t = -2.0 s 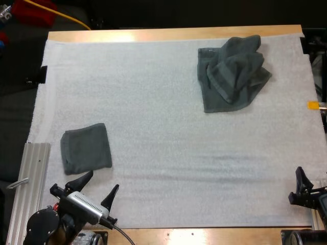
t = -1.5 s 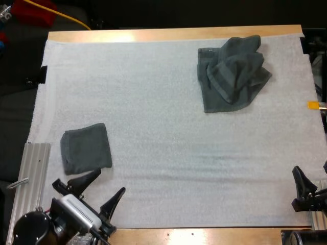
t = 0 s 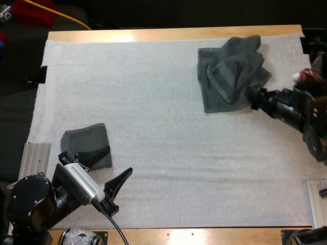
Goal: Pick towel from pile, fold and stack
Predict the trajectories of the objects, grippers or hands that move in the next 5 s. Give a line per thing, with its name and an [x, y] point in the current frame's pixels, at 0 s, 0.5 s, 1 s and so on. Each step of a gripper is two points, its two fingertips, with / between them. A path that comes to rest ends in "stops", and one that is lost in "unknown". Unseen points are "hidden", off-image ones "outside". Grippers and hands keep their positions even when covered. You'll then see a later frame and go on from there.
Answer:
dark gray towel: [236, 66] [236, 66] [236, 66] [236, 66] [236, 66] [234, 70] [221, 99] [208, 128] [206, 137] [206, 141] [207, 145]
robot's right gripper: [247, 90]/[271, 89] [234, 79]/[255, 80] [224, 88]/[243, 90] [220, 87]/[236, 90] [226, 90]/[227, 90] [233, 68]/[234, 68] [249, 60]/[249, 60] [205, 108]/[206, 108] [174, 127]/[175, 127] [201, 120]/[202, 120] [232, 107]/[238, 104]

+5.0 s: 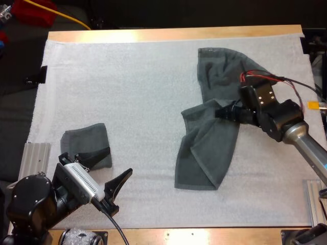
dark gray towel: [207, 145] [211, 144] [213, 144] stops
robot's left gripper: [109, 153]/[129, 169] [109, 153]/[129, 169] [109, 153]/[129, 169] [110, 161]/[130, 176] [116, 181]/[133, 195] [116, 184]/[133, 199] stops
robot's right gripper: [232, 107]/[238, 104] [229, 121]/[255, 110] [202, 146]/[225, 129] [192, 157]/[212, 140] [186, 156]/[207, 142] [193, 148]/[208, 138] [194, 151]/[208, 142] [200, 148]/[205, 145] [203, 148]/[207, 145] [206, 145]/[210, 143] [218, 147]/[222, 144]

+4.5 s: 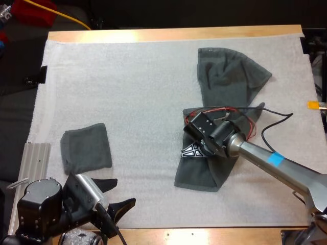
dark gray towel: [214, 144] [215, 144] [218, 146] [224, 149] [227, 151] stops
robot's right gripper: [206, 145]/[210, 143] [218, 147]/[222, 144] [237, 155]/[242, 152] [261, 181]/[268, 176] [263, 184]/[286, 167] [261, 180]/[289, 170] [273, 188]/[302, 185] [264, 191]/[290, 194] [262, 183]/[286, 191] [259, 183]/[282, 192] [257, 186]/[276, 196]

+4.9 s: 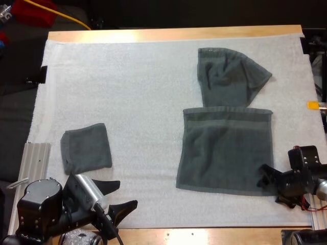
dark gray towel: [227, 151] [227, 151] [227, 151] [227, 151] [227, 151] [227, 151] [227, 151] [227, 151] [227, 151] [227, 151] [219, 153]
robot's left gripper: [119, 187]/[135, 201] [119, 187]/[135, 201] [120, 186]/[136, 200] [127, 176]/[142, 185] [142, 166]/[156, 166] [165, 171]/[181, 172] [174, 176]/[189, 175] [178, 182]/[192, 180] [180, 183]/[194, 180] [186, 184]/[195, 184] [179, 179]/[179, 179]
robot's right gripper: [258, 187]/[277, 198] [258, 184]/[269, 190] [263, 183]/[270, 187] [267, 186]/[267, 186] [267, 186]/[267, 186] [267, 186]/[267, 186] [266, 186]/[266, 186] [265, 186]/[266, 186] [265, 186]/[266, 186] [264, 186]/[265, 186] [259, 173]/[259, 173]

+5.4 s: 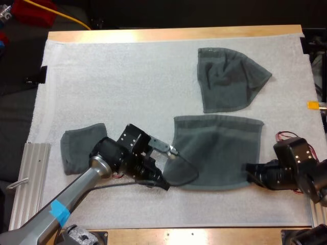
dark gray towel: [214, 154] [205, 167] [201, 185] [200, 197] [201, 198] [198, 188] [195, 176] [193, 169] [192, 164] [191, 160] [191, 160]
robot's left gripper: [166, 181]/[167, 181] [160, 194]/[160, 194] [154, 189]/[155, 189] [155, 193]/[155, 194] [162, 199]/[162, 199] [156, 175]/[157, 175] [151, 147]/[152, 147] [151, 137]/[152, 137] [147, 124]/[151, 123] [133, 116]/[145, 107] [126, 123]/[139, 120]
robot's right gripper: [250, 176]/[251, 176] [249, 177]/[249, 177] [244, 179]/[244, 179] [243, 185]/[243, 185] [245, 188]/[245, 188] [238, 169]/[238, 169] [222, 133]/[222, 133] [220, 126]/[221, 126] [216, 116]/[219, 117] [209, 106]/[226, 105] [228, 122]/[246, 116]

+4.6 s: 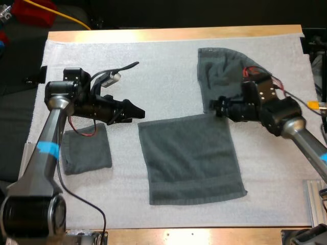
robot's left gripper: [132, 115]/[144, 107] [124, 126]/[137, 124] [114, 142]/[129, 145] [104, 163]/[122, 165] [112, 193]/[129, 191] [115, 203]/[131, 199] [115, 203]/[131, 199] [116, 203]/[132, 200] [117, 198]/[133, 196] [123, 187]/[136, 184] [131, 201]/[143, 195]
robot's right gripper: [213, 107]/[231, 105] [231, 127]/[250, 120] [250, 155]/[270, 147] [256, 183]/[276, 176] [251, 192]/[269, 188] [241, 191]/[258, 192] [236, 186]/[252, 188] [233, 183]/[249, 187] [234, 185]/[243, 187] [239, 186]/[239, 186] [238, 186]/[239, 187]

